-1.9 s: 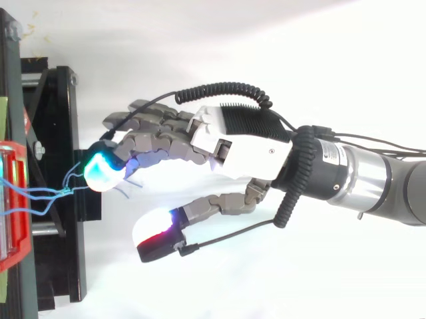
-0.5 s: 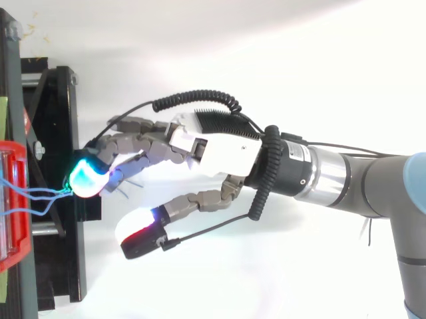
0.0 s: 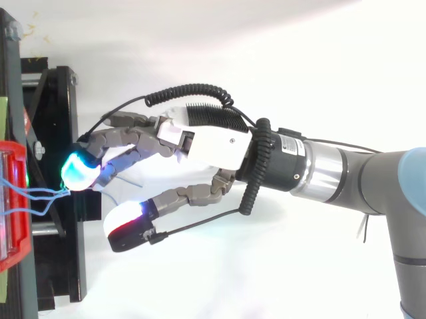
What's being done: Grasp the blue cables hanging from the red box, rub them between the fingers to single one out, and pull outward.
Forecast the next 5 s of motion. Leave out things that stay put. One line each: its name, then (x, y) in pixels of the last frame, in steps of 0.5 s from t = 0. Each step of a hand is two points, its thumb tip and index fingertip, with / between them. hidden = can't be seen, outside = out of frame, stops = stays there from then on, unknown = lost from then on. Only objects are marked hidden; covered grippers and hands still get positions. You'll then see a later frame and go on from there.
bundle of blue cables: (58, 193) (58, 193) (57, 199) (58, 209) (62, 214) (63, 213) (65, 220) (66, 230) (68, 228) (68, 218) (69, 208)
robot hand: (108, 234)/(75, 188) (99, 220)/(67, 174) (89, 256)/(43, 209) (91, 265)/(48, 225) (95, 271)/(57, 239) (97, 263)/(65, 234) (92, 277)/(64, 249) (86, 297)/(60, 270) (84, 292)/(62, 268) (85, 269)/(67, 252) (86, 246)/(72, 235)

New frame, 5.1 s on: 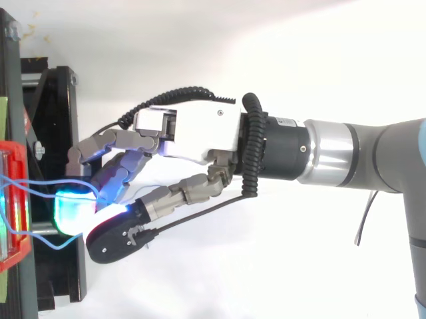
bundle of blue cables: (69, 206) (72, 201) (72, 190) (72, 178) (75, 177) (76, 174) (77, 172) (77, 174) (78, 171) (81, 160) (86, 150)
robot hand: (87, 242)/(73, 232) (89, 244)/(75, 230) (95, 227)/(88, 217) (92, 198)/(88, 194) (102, 193)/(98, 188) (112, 203)/(107, 187) (97, 162)/(112, 183) (113, 186)/(112, 181) (128, 191)/(115, 170) (122, 161)/(122, 149) (136, 148)/(137, 137)

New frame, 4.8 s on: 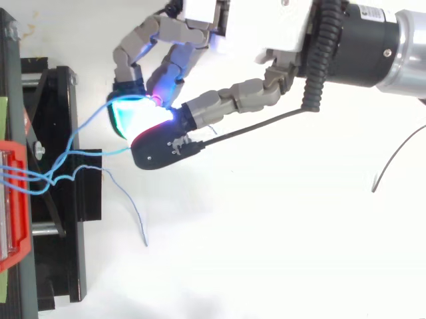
bundle of blue cables: (84, 153) (88, 147) (91, 140) (89, 134) (87, 131) (85, 129) (87, 127) (88, 127) (91, 128) (91, 129) (87, 130)
robot hand: (131, 152)/(133, 139) (143, 143)/(142, 134) (146, 119)/(143, 124) (133, 80)/(131, 110) (119, 71)/(119, 104) (113, 81)/(114, 99) (117, 86)/(116, 93) (119, 86)/(118, 89) (119, 78)/(125, 92) (127, 94)/(132, 100) (128, 101)/(130, 106)

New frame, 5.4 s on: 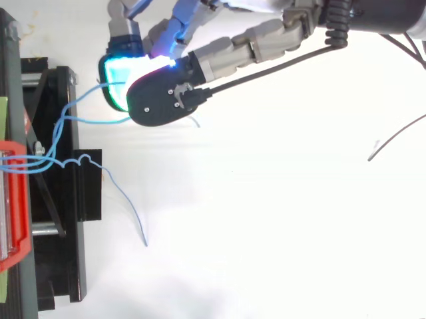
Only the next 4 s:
bundle of blue cables: (84, 131) (93, 137) (97, 141) (97, 147) (90, 154) stops
robot hand: (127, 105)/(127, 110) (169, 121)/(174, 123) (184, 131)/(189, 134) (191, 143)/(194, 150) (168, 165)/(165, 177) (165, 173)/(160, 183) stops

